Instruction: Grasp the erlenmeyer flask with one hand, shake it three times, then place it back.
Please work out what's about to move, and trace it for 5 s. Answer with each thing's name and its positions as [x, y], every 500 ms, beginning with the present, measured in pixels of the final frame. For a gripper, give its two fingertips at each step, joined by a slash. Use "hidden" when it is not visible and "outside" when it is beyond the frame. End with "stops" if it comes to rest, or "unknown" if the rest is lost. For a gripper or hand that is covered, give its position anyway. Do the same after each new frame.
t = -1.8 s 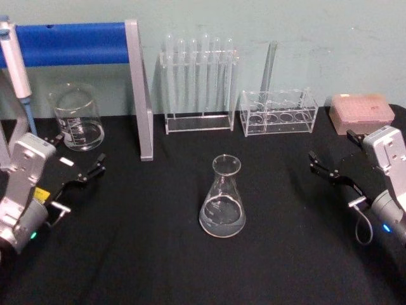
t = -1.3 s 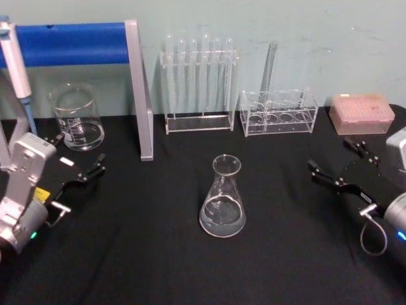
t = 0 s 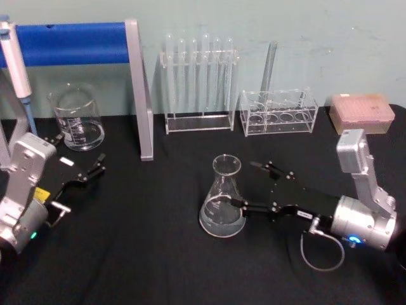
glass erlenmeyer flask: [223, 200] [223, 200] [223, 200] [223, 200] [223, 200] [223, 200] [223, 200] [236, 169] [262, 148] [272, 136] [225, 159]
robot's right gripper: [235, 198]/[254, 167] [215, 193]/[233, 162] [213, 190]/[231, 160] [213, 190]/[231, 160] [214, 187]/[229, 161] [218, 181]/[226, 167] [218, 181]/[226, 167] [235, 138]/[246, 126] [278, 107]/[293, 99] [276, 111]/[292, 103] [215, 143]/[227, 129]

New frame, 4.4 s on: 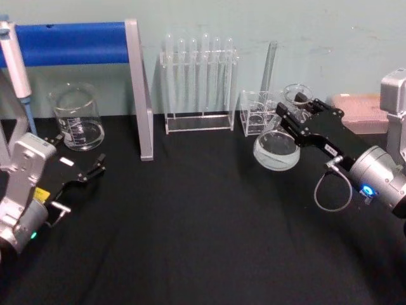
glass erlenmeyer flask: [282, 131] [230, 158] [209, 167] [242, 154] [275, 142] [288, 136] [222, 157] [248, 143] [296, 129] [314, 131] [286, 136]
robot's right gripper: [283, 108]/[298, 100] [227, 135]/[240, 122] [205, 146]/[217, 132] [268, 111]/[283, 101] [332, 103]/[350, 97] [287, 113]/[303, 103] [210, 139]/[223, 125] [225, 125]/[238, 113] [304, 105]/[321, 97] [317, 108]/[334, 101] [232, 135]/[246, 123]

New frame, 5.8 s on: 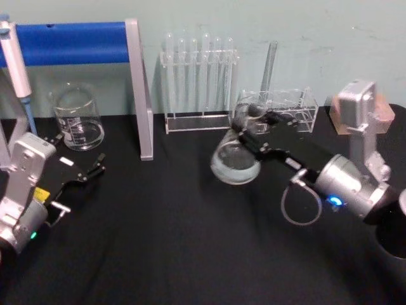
glass erlenmeyer flask: [239, 144] [311, 129] [327, 128] [258, 140] [229, 147] [230, 147] [229, 147] [228, 157] [227, 171] [226, 177] [224, 181]
robot's right gripper: [238, 123]/[252, 112] [317, 102]/[334, 96] [330, 104]/[347, 98] [257, 118]/[272, 109] [227, 126]/[240, 115] [228, 126]/[242, 114] [227, 126]/[240, 114] [225, 135]/[238, 124] [223, 151]/[235, 139] [219, 158]/[231, 146] [217, 162]/[228, 150]

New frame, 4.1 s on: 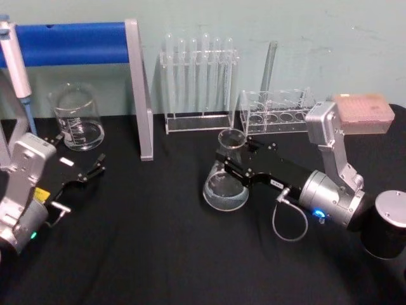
glass erlenmeyer flask: [227, 174] [226, 178] [224, 181] [223, 184] stops
robot's right gripper: [222, 153]/[234, 141] [219, 159]/[230, 147] [217, 163]/[228, 151] [217, 164]/[227, 152] [216, 166]/[227, 154] [216, 167]/[227, 155] [216, 166]/[227, 154] [214, 169]/[230, 151] [211, 174]/[234, 148] [211, 175]/[235, 148] [219, 179]/[243, 152]

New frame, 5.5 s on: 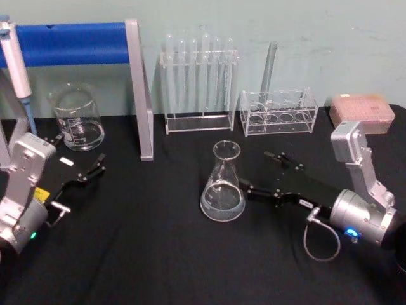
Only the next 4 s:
robot's right gripper: [242, 183]/[267, 158] [271, 154]/[301, 136] [277, 143]/[311, 128] [278, 148]/[311, 134] stops

